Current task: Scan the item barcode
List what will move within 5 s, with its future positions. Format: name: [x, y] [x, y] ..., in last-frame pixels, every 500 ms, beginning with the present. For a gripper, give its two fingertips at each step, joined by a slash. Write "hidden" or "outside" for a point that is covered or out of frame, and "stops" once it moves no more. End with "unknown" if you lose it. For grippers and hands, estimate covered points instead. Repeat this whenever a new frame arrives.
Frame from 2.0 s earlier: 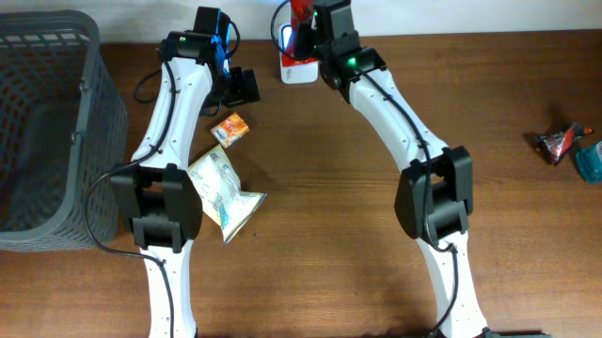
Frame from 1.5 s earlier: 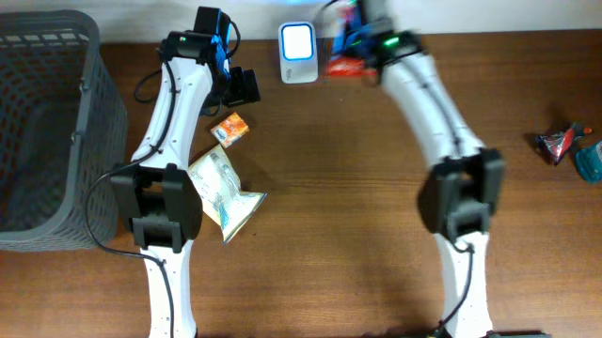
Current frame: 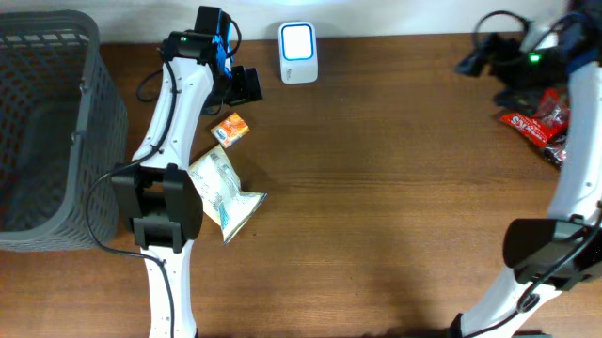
pale yellow snack bag: [221, 192] [221, 192] [227, 192] [303, 153] [322, 143] [327, 143] [334, 143] [340, 143] [342, 147] [342, 150] [336, 148]
robot's left gripper: [214, 108]/[255, 97] [162, 107]/[203, 91] [162, 107]/[203, 92] [206, 105]/[207, 105] [262, 99]/[262, 99] [288, 103]/[288, 103] [300, 133]/[300, 133] [296, 93]/[296, 93] [306, 134]/[306, 134] [307, 122]/[307, 122] [299, 151]/[299, 151]
robot's right gripper: [449, 71]/[485, 97] [260, 171]/[299, 176] [239, 202]/[255, 206] [343, 148]/[368, 146] [327, 116]/[331, 117] [339, 151]/[350, 152] [336, 152]/[346, 153] [370, 127]/[383, 130] [363, 151]/[373, 155] [362, 124]/[379, 128] [361, 149]/[377, 152]

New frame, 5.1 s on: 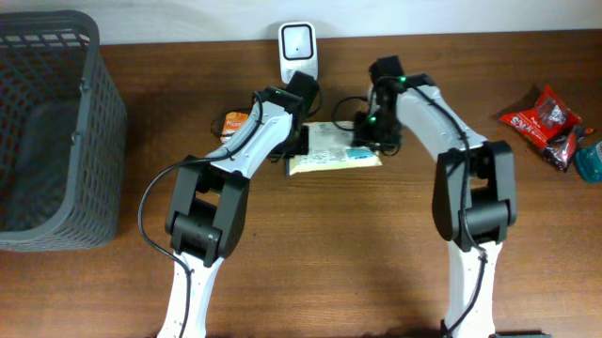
pale yellow snack bag: [334, 147] [314, 152] [313, 151] [313, 151] [313, 151] [325, 150] [355, 147] [384, 145] [372, 141] [332, 138] [324, 135]
robot's left gripper: [284, 154]/[284, 154] [276, 127]/[276, 127] [273, 149]/[273, 149] [169, 117]/[213, 103] stops
robot's right gripper: [351, 146]/[368, 148] [348, 155]/[363, 158] [344, 151]/[377, 156] [354, 143]/[392, 149] [348, 141]/[386, 147] [347, 150]/[348, 150] [429, 99]/[429, 99] [384, 168]/[422, 151] [386, 156]/[386, 156] [338, 131]/[367, 135] [315, 153]/[330, 163]

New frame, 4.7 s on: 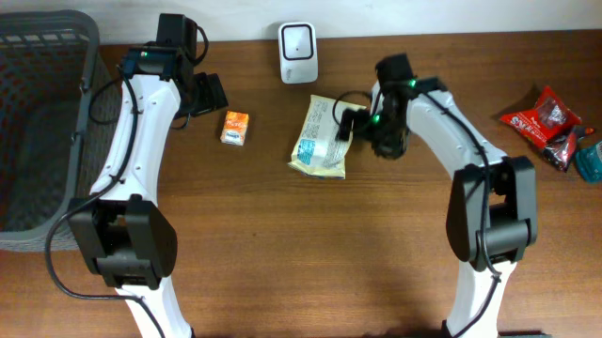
pale yellow snack bag: [324, 137] [325, 133] [403, 148] [370, 162] [343, 174] [351, 172] [350, 167] [334, 128] [316, 80] [303, 41] [311, 38]
robot's right gripper: [335, 142]/[371, 154] [332, 159]/[332, 159] [401, 158]/[401, 158] [300, 189]/[338, 175] [330, 171]/[363, 155] [345, 159]/[377, 146] [352, 161]/[352, 161] [319, 44]/[319, 44] [310, 54]/[310, 54] [311, 34]/[311, 34] [310, 19]/[310, 19]

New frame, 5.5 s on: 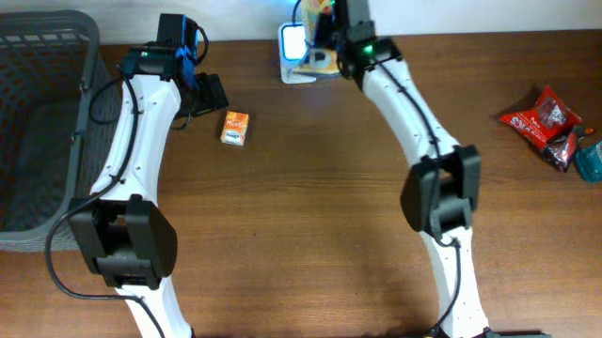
pale yellow snack bag: [320, 36] [333, 38] [400, 71] [532, 102] [534, 109] stops
small orange box: [235, 128] [235, 128] [235, 128] [235, 128] [235, 128] [235, 128] [256, 132] [307, 141] [334, 146] hidden hidden
robot's left gripper: [169, 118]/[214, 103] [169, 118]/[214, 103] [169, 118]/[214, 103] [169, 118]/[214, 103] [169, 118]/[214, 104] [204, 106]/[225, 99] [224, 123]/[224, 123] [324, 150]/[324, 150] [215, 104]/[259, 99] [176, 107]/[219, 92] [174, 107]/[217, 92]
robot's right gripper: [331, 17]/[331, 17] [318, 30]/[318, 30] [422, 19]/[422, 19] [558, 95]/[583, 115] [477, 43]/[510, 69] [412, 54]/[450, 68] [413, 54]/[451, 69] [413, 54]/[451, 69] [413, 54]/[451, 69] [328, 111]/[369, 103] [321, 169]/[340, 154]

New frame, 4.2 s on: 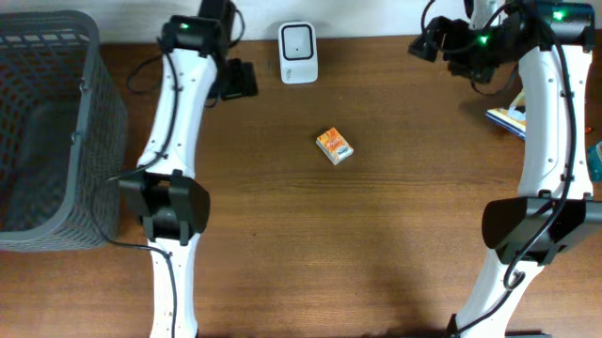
small orange box: [334, 146] hidden hidden [340, 147] [343, 129] [340, 172] [340, 184] [340, 183] [325, 167] [319, 169] [317, 177]
robot's left gripper: [206, 102]/[250, 93] [174, 107]/[217, 92] stops
robot's right gripper: [410, 50]/[446, 65] [308, 146]/[341, 131] [325, 158]/[337, 149] [335, 150]/[339, 148] [345, 118]/[345, 118] [396, 163]/[403, 167] [324, 190]/[342, 178] [336, 184]/[344, 180] [329, 166]/[329, 166] [338, 183]/[339, 184] [315, 186]/[342, 183]

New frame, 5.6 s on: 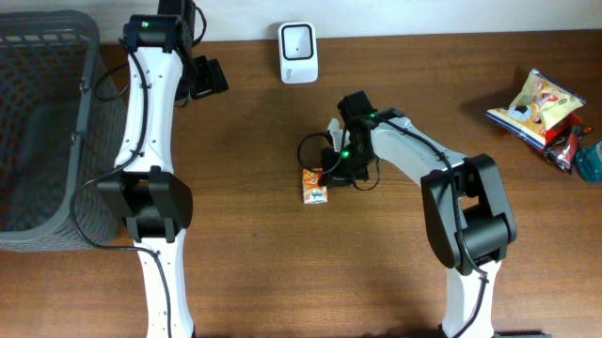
small orange box: [314, 186] [322, 134] [328, 86] [331, 44] [309, 26] hidden hidden hidden [559, 186] [559, 186] hidden
robot's right gripper: [323, 185]/[323, 185] [345, 123]/[345, 123] [335, 102]/[335, 102] [342, 52]/[342, 52] [321, 31]/[321, 31] [308, 39]/[308, 39] [519, 29]/[519, 29] [584, 115]/[589, 117] [570, 86]/outside [560, 164]/[566, 168] [562, 202]/[562, 202]

